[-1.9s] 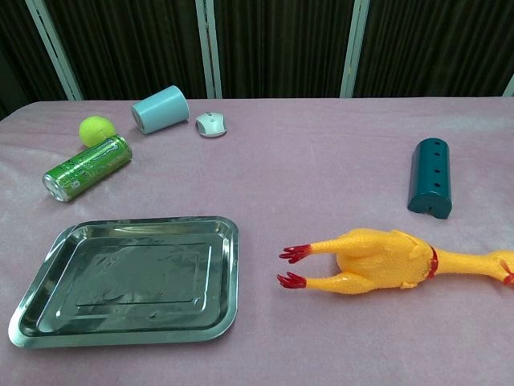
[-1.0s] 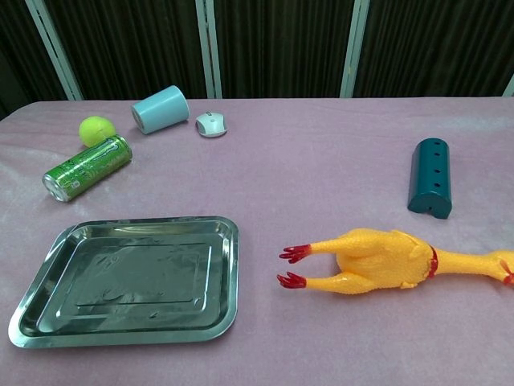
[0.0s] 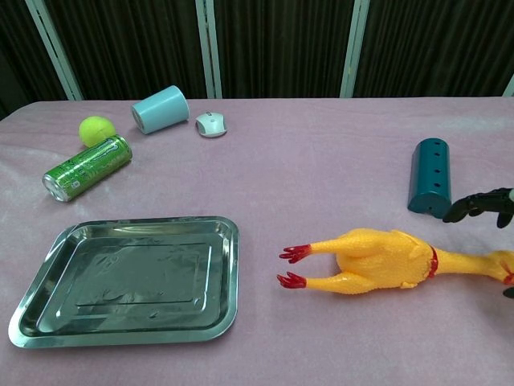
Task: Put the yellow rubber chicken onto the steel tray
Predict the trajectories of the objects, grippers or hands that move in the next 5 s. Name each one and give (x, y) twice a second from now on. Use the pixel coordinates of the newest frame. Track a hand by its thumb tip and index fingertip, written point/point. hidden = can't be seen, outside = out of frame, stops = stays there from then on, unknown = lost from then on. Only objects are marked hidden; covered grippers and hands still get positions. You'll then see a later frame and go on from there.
yellow rubber chicken: (401, 261) (401, 261) (400, 260) (396, 258) (394, 249) (394, 216) (353, 202) (336, 181) (324, 168) (321, 167) (317, 167)
left robot hand: outside outside outside outside outside outside (63, 154)/(115, 50) (152, 160)/(187, 89) (220, 160)/(242, 105) (255, 164)/(274, 119) (269, 167)/(281, 129)
right robot hand: (504, 293)/(445, 220) (473, 288)/(431, 233) (453, 279)/(429, 244) (447, 273)/(435, 250) (451, 264)/(442, 243) (459, 238)/(447, 212) (418, 217)/(406, 191) (394, 198)/(385, 173) (381, 186)/(373, 162) (378, 184)/(371, 160) (376, 183)/(368, 159)

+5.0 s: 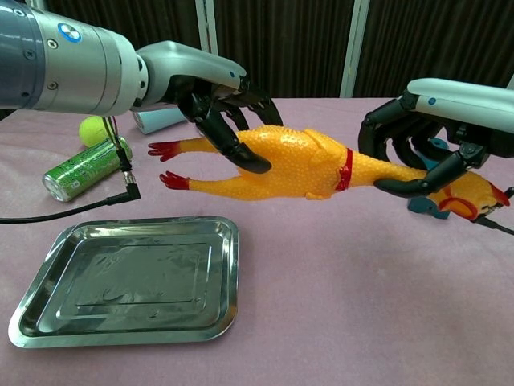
yellow rubber chicken: (317, 167) (318, 163) (326, 158) (331, 159) (330, 155) (333, 147) (341, 149) (348, 153) (290, 197) (217, 236) (160, 253)
left robot hand: (269, 167)/(281, 129) (286, 167)/(286, 128) (296, 159)/(294, 114) (306, 167)/(302, 103) (302, 158)/(300, 115) (304, 140)/(296, 101) (301, 140)/(304, 94) (290, 128)/(279, 73) (153, 81)/(154, 22) (60, 69)/(74, 2) (33, 77)/(49, 10)
right robot hand: (376, 183)/(368, 159) (376, 181)/(368, 157) (382, 179)/(375, 154) (387, 178)/(380, 153) (386, 173)/(379, 149) (387, 170)/(381, 145) (396, 168)/(389, 145) (403, 170)/(396, 146) (357, 209)/(348, 184) (294, 242)/(284, 217) (235, 255)/(226, 233)

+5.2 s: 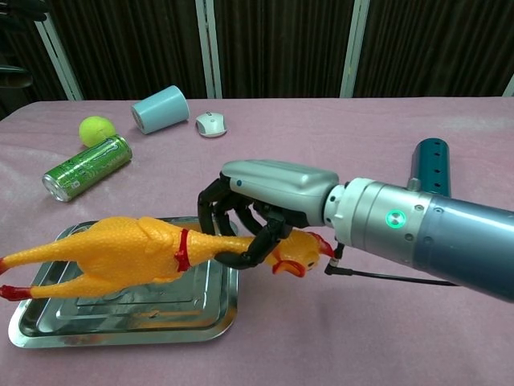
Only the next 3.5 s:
yellow rubber chicken: (145, 255) (116, 267) (105, 269) (120, 273) (128, 275) stops
right robot hand: (216, 257)/(208, 235) (187, 267)/(180, 245) (173, 268)/(160, 237) (180, 269)/(141, 198) (199, 240)/(157, 160) (293, 129)/(274, 103) (390, 110)/(363, 63) outside

